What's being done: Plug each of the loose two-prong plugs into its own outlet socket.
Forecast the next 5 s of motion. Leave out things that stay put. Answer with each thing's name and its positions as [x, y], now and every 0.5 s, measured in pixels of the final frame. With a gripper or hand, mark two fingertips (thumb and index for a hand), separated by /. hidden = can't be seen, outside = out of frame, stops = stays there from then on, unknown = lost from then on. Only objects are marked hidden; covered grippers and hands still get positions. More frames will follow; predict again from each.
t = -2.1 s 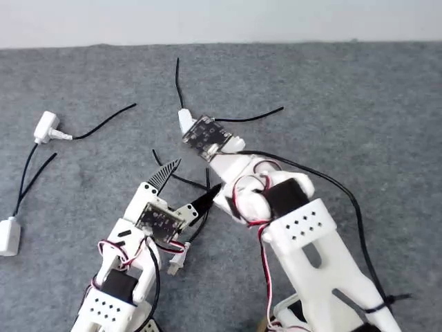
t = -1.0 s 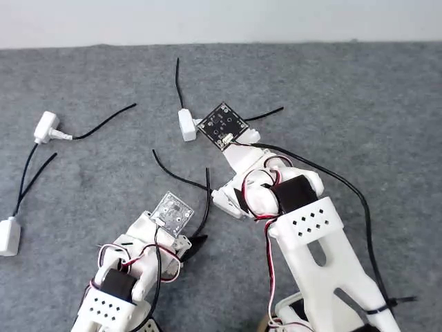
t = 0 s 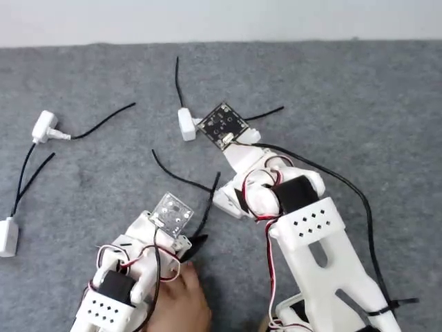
white plug with black cord: [189, 242] [141, 224] [93, 206] [46, 188] [192, 185] hidden hidden hidden hidden hidden hidden
right gripper: [235, 192]/[261, 170] [230, 187]/[258, 163] [225, 182]/[255, 156] [220, 178]/[252, 149] [205, 199]/[245, 98] [190, 207]/[186, 128] [191, 204]/[184, 149] [191, 209]/[190, 174] [191, 214]/[195, 199] [199, 202]/[205, 188] [207, 189]/[215, 178]
human hand: [189, 262]/[173, 260] [147, 241]/[133, 227] [105, 220]/[94, 193] [63, 199]/[55, 160] [198, 194]/[185, 168] [189, 212]/[181, 185] [193, 201]/[181, 163] [192, 208]/[179, 165] [190, 214]/[176, 168] outside outside

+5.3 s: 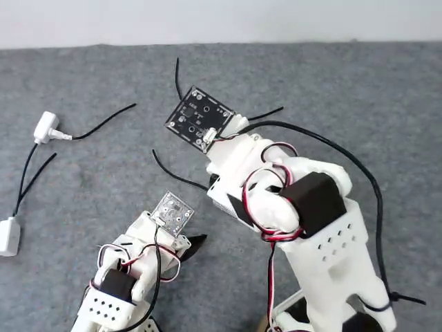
left gripper: [170, 214]/[207, 234] [137, 200]/[178, 212] [104, 185]/[148, 190] [92, 173]/[138, 173] [99, 168]/[145, 170] [106, 167]/[151, 172] [110, 167]/[156, 174] [115, 167]/[159, 174] stops
right gripper: [211, 182]/[221, 172] [209, 187]/[217, 176] [207, 193]/[212, 181] [210, 195]/[216, 184] [222, 192]/[230, 182] [228, 192]/[236, 182] [227, 196]/[237, 187] [225, 199]/[236, 190] [220, 197]/[231, 188] [222, 198]/[233, 189] [224, 199]/[235, 190]

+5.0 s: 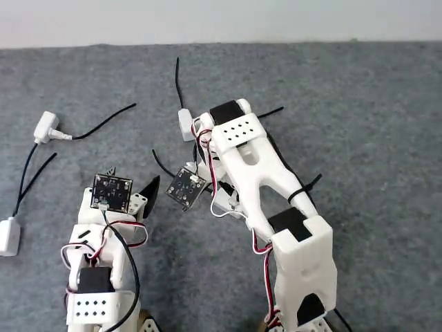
white plug with black cord: [216, 195] [216, 194] [214, 194] [215, 198] [215, 203] [215, 206] [212, 203] [211, 202] [211, 203] [211, 203] hidden
white socket with black cord: [218, 198] [218, 198] [218, 198] [220, 205] [222, 212] [223, 217] stops
left gripper: [115, 167]/[160, 175] [115, 167]/[160, 175] [117, 166]/[162, 176] [118, 166]/[162, 176] [118, 166]/[162, 176] [118, 166]/[162, 176] [118, 166]/[162, 176] [118, 166]/[162, 176] [118, 166]/[162, 176] [118, 166]/[162, 176] [135, 163]/[179, 180]
right gripper: [224, 199]/[235, 190] [224, 198]/[235, 189] [220, 197]/[231, 188] [223, 203]/[233, 193] [225, 208]/[234, 198] [227, 212]/[235, 201] [226, 212]/[233, 201] [225, 212]/[233, 201] [225, 212]/[233, 201] [225, 212]/[233, 201] [219, 201]/[223, 189]

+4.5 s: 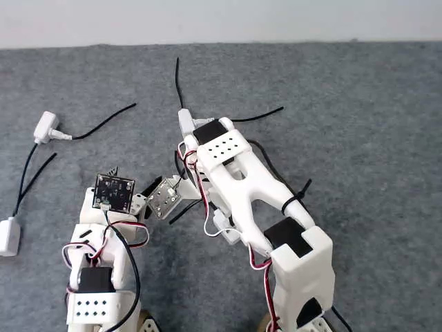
white socket with black cord: [220, 217] [221, 217] [221, 217] [221, 217] [221, 217] [213, 209] [210, 196] stops
left gripper: [118, 166]/[162, 176] [135, 163]/[179, 180] [140, 185]/[184, 202] [144, 199]/[186, 215] [144, 199]/[186, 215] [143, 199]/[186, 214] [137, 195]/[180, 208] [133, 193]/[177, 204] stops
right gripper: [225, 212]/[233, 201] [219, 201]/[223, 189] [217, 210]/[220, 197] [215, 216]/[219, 202] [215, 215]/[218, 201] [215, 213]/[218, 199] [221, 219]/[225, 205] [227, 222]/[231, 209] [227, 222]/[231, 208] [225, 218]/[230, 204] [220, 207]/[225, 195]
human hand: outside outside outside outside [222, 278]/[196, 265] [236, 234]/[215, 217] [226, 212]/[211, 194] [227, 206]/[212, 187] [231, 214]/[215, 193] [237, 225]/[218, 201] outside

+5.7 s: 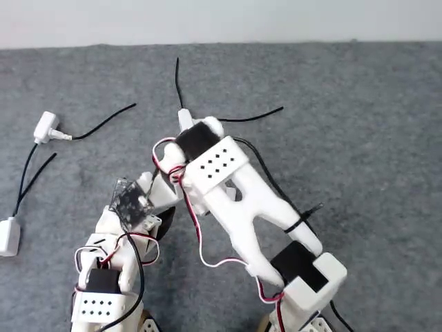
white plug with black cord: hidden [218, 194] [224, 196] [221, 187] [219, 179] [214, 175] [213, 175] [216, 178] [218, 181] [218, 188] [215, 195]
right gripper: [212, 192]/[220, 181] [222, 192]/[232, 183] [229, 194]/[241, 187] [227, 189]/[238, 181] [224, 184]/[234, 174] [220, 181]/[229, 170] [219, 179]/[228, 169] [221, 180]/[231, 171] [221, 181]/[233, 174] [219, 184]/[232, 180] [216, 191]/[229, 187]

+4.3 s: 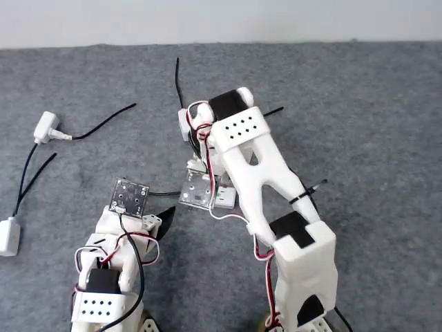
white plug with black cord: [219, 185] [215, 193] [214, 198] [212, 198] [210, 199] [212, 198] [214, 198] stops
right gripper: [220, 181]/[233, 176] [218, 189]/[230, 185] [215, 195]/[227, 192] [213, 195]/[225, 192] [212, 196]/[224, 193] [213, 196]/[226, 193] [216, 195]/[228, 192] stops

